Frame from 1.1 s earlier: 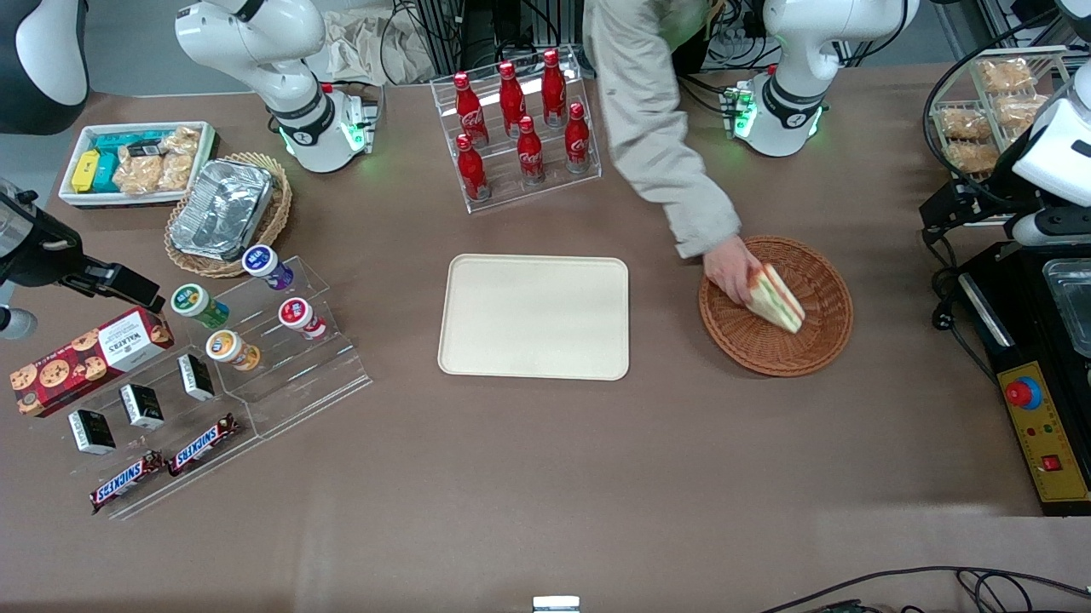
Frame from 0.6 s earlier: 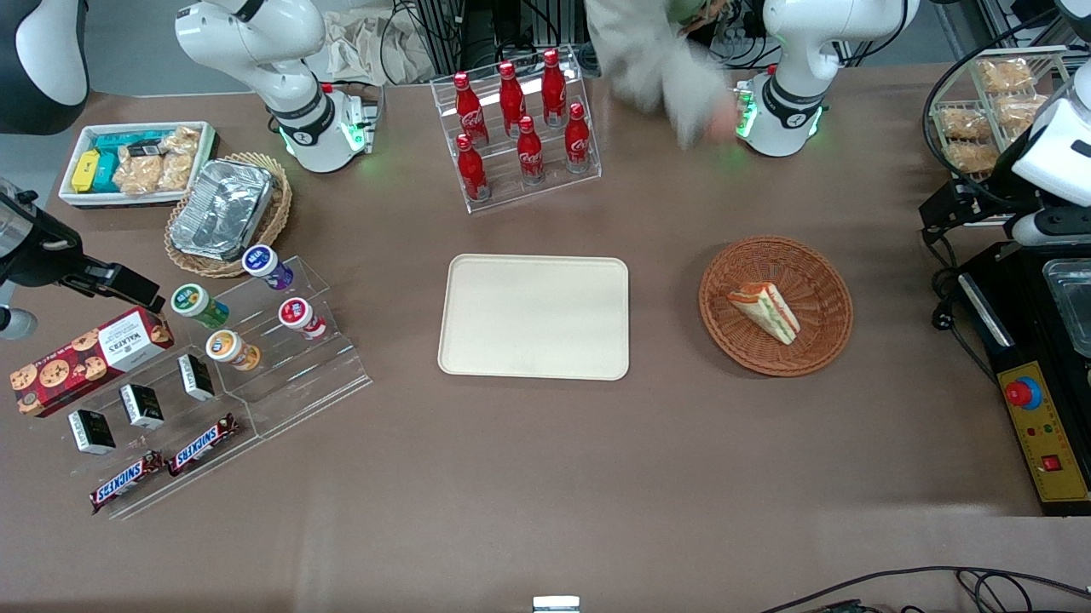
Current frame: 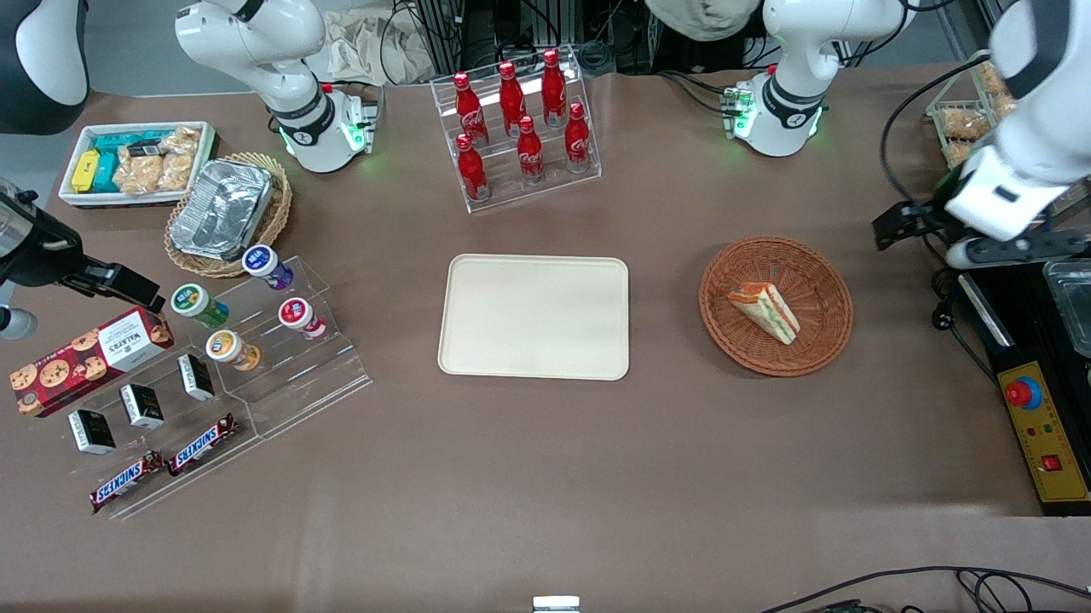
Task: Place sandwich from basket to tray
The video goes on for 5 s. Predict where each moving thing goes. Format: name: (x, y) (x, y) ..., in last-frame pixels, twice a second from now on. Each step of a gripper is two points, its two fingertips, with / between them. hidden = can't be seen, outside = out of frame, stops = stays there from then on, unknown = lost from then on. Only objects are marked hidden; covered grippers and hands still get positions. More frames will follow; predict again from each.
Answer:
wrapped triangular sandwich: (767, 310) (767, 310) (767, 310) (767, 310) (767, 311) (775, 310) (813, 285) (849, 254) (838, 256) (782, 274) (699, 296)
gripper: (879, 245)/(941, 239) (818, 264)/(864, 242) (777, 306)/(809, 274) (753, 316)/(781, 286) (747, 312)/(762, 296) (760, 306)/(766, 299) (801, 275)/(808, 270) (841, 232)/(850, 226) (831, 232)/(841, 228) (765, 243)/(775, 239) (678, 260)/(688, 259)

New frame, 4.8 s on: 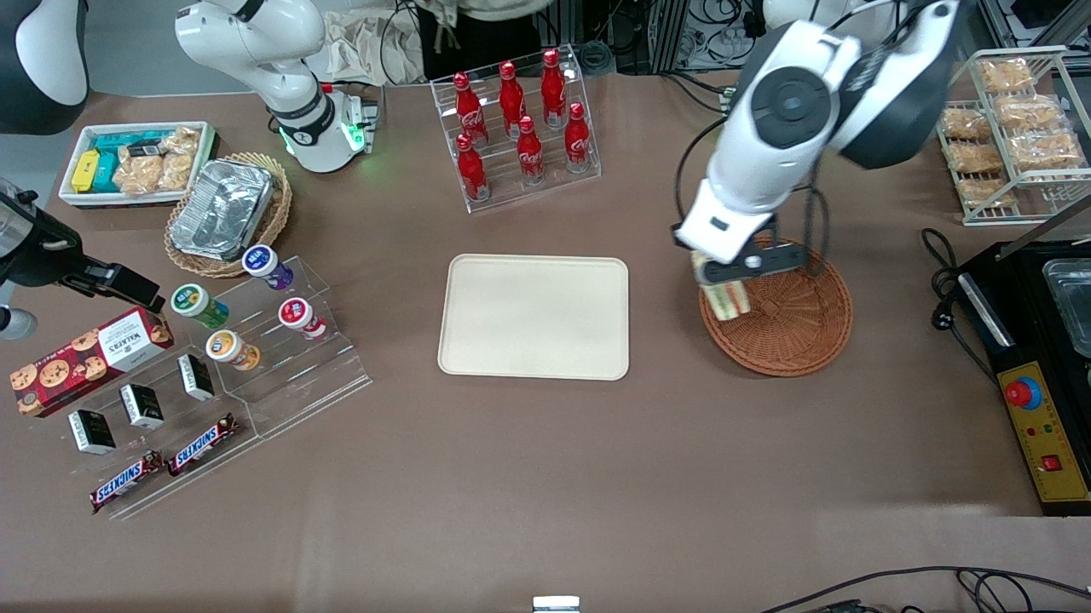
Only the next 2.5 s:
wrapped triangular sandwich: (721, 286) (651, 316) (614, 333) stops
gripper: (705, 250)/(715, 248) (632, 290)/(641, 290) (597, 303)/(605, 304) (596, 307)/(621, 311) (663, 294)/(717, 292) (796, 262)/(862, 262)

